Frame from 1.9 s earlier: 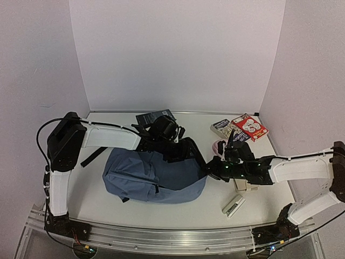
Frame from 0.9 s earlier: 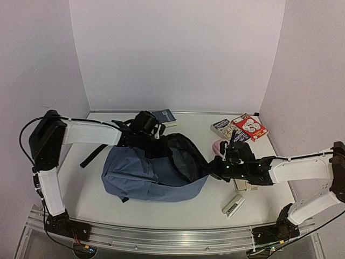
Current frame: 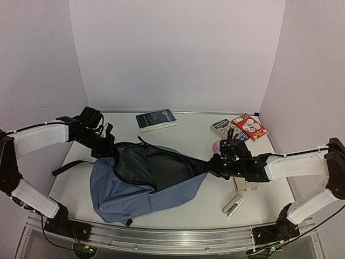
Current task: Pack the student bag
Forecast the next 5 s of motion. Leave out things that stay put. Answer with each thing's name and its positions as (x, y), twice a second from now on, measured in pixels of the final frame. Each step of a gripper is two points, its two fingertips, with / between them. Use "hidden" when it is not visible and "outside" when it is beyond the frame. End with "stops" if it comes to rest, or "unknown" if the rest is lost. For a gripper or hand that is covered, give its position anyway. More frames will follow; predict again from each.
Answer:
blue backpack: (141, 181) (147, 178) (147, 177) (144, 176) (146, 177) (152, 177) (158, 180) stops
robot's left gripper: (118, 154)/(118, 154) (116, 155)/(116, 155) (125, 148)/(125, 148) (126, 149)/(126, 149) (126, 150)/(126, 150) (122, 146)/(122, 145) (121, 153)/(121, 153) (122, 168)/(124, 166) (112, 162)/(123, 154) (114, 133)/(127, 123) (123, 124)/(133, 114)
robot's right gripper: (206, 165)/(206, 165) (217, 162)/(217, 162) (217, 143)/(233, 148) (184, 143)/(201, 139) (177, 141)/(180, 140) (205, 146)/(205, 146) (216, 157)/(216, 157) (217, 157)/(222, 159) (214, 143)/(227, 149) (208, 120)/(225, 128) (191, 118)/(205, 124)

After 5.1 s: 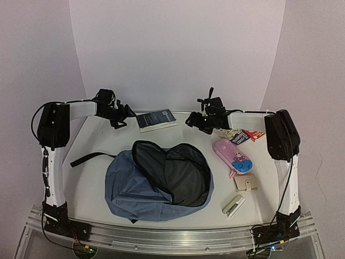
dark blue paperback book: (156, 120) (156, 120) (159, 120) (160, 120) (160, 120) (160, 121) (160, 125) (160, 128) (160, 129) (161, 129) (164, 129)
robot's left gripper: (126, 124)/(136, 116) (135, 130)/(141, 122) (143, 128)/(143, 128) (145, 132)/(146, 132) (144, 119)/(150, 115) (150, 123)/(157, 119) (164, 133)/(171, 130) (157, 132)/(167, 128) (136, 133)/(147, 128) (146, 136)/(151, 133) (151, 139)/(153, 138)
robot's right gripper: (187, 122)/(200, 128) (181, 120)/(193, 126) (179, 123)/(189, 130) (181, 129)/(191, 136) (178, 122)/(183, 132) (176, 120)/(180, 130) (180, 123)/(184, 133) (181, 125)/(185, 134) (176, 127)/(183, 135) (168, 127)/(175, 135) (171, 126)/(176, 131)

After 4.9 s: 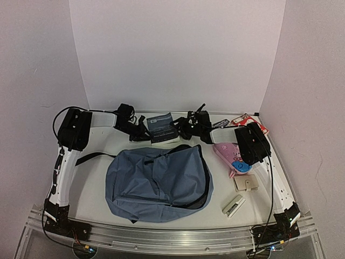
dark blue paperback book: (163, 129) (165, 129) (166, 130) (167, 115) (168, 107) (168, 113) (171, 158) (181, 178) (183, 178) (198, 156) (223, 136)
robot's left gripper: (151, 139)/(153, 138) (152, 139)/(154, 138) (149, 137)/(156, 130) (143, 123)/(151, 113) (161, 123)/(166, 113) (161, 120)/(162, 119) (158, 163)/(159, 163) (167, 182)/(167, 182) (167, 183)/(167, 183) (154, 150)/(169, 151) (180, 160)/(200, 157)
robot's right gripper: (170, 125)/(175, 132) (174, 130)/(175, 130) (175, 130)/(176, 131) (178, 110)/(178, 111) (184, 106)/(184, 107) (194, 97)/(196, 108) (199, 122)/(209, 126) (194, 151)/(197, 150) (200, 155)/(200, 155) (225, 124)/(227, 125) (257, 108)/(260, 110)

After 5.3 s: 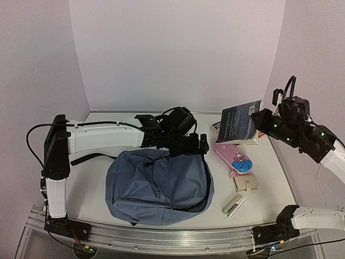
dark blue paperback book: (238, 124) (238, 125) (237, 125) (226, 133) (208, 152) (198, 171) (183, 167) (168, 169) (158, 174) (156, 180) (155, 184)
robot's left gripper: (185, 152)/(208, 149) (184, 158)/(200, 159) (183, 159)/(192, 160) (174, 150)/(175, 150) (165, 136)/(166, 135) (166, 136)/(166, 136) (167, 136)/(167, 136) (169, 137)/(169, 137) (169, 137)/(169, 137) (165, 137)/(165, 137) (141, 152)/(142, 152)
robot's right gripper: (254, 115)/(256, 117) (254, 117)/(256, 118) (253, 117)/(255, 118) (242, 122)/(244, 123) (226, 141)/(228, 142) (212, 156)/(213, 157) (199, 152)/(200, 154) (186, 157)/(187, 159) (173, 169)/(175, 170) (173, 169)/(182, 175) (168, 175)/(180, 180)

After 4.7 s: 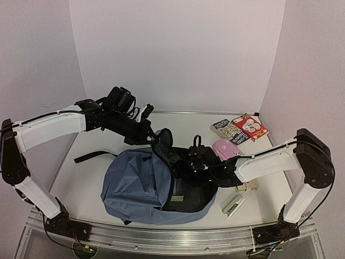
blue backpack: (157, 185) (154, 188) (153, 189) stops
dark blue paperback book: (156, 183) (154, 185) (153, 185) (153, 185) (150, 185) (145, 186) (145, 186) (145, 186) hidden hidden hidden
robot's left gripper: (158, 142)/(158, 142) (132, 162)/(133, 162) (125, 167)/(127, 166) (125, 167)/(127, 166) (125, 166)/(127, 166) (124, 166)/(126, 165) (119, 166)/(126, 163) (113, 158)/(130, 150) (107, 130)/(121, 120) (110, 136)/(123, 126) (110, 136)/(123, 126)
robot's right gripper: (170, 171)/(181, 176) (172, 175)/(185, 180) (166, 177)/(176, 179) (166, 179)/(177, 182) (166, 183)/(177, 185) (159, 181)/(170, 184) (186, 138)/(206, 144) (216, 131)/(237, 133) (215, 129)/(232, 127) (218, 134)/(231, 131) (221, 131)/(228, 130)

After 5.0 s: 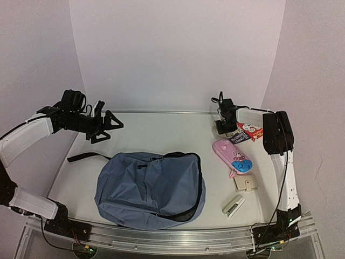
purple illustrated Treehouse book: (231, 131) (232, 130) (226, 124) (216, 105) (199, 98) (186, 109) (179, 117) (176, 125) (172, 133) (172, 144) (172, 156)
robot's left gripper: (110, 136)/(123, 126) (111, 137)/(124, 125) (113, 133)/(125, 122) (122, 127)/(132, 117) (161, 132)/(174, 127) (178, 129)/(192, 128) (179, 130)/(195, 131) (183, 135)/(187, 135) (171, 149)/(174, 149) (159, 155)/(160, 156) (156, 167)/(155, 167)
robot's right gripper: (221, 131)/(227, 130) (223, 128)/(225, 128) (226, 114)/(227, 115) (224, 95)/(225, 95) (210, 87)/(210, 87) (195, 97)/(196, 97) (187, 103)/(188, 104) (187, 104)/(191, 107) (201, 86)/(219, 98) (195, 119)/(204, 116) (189, 140)/(192, 138)

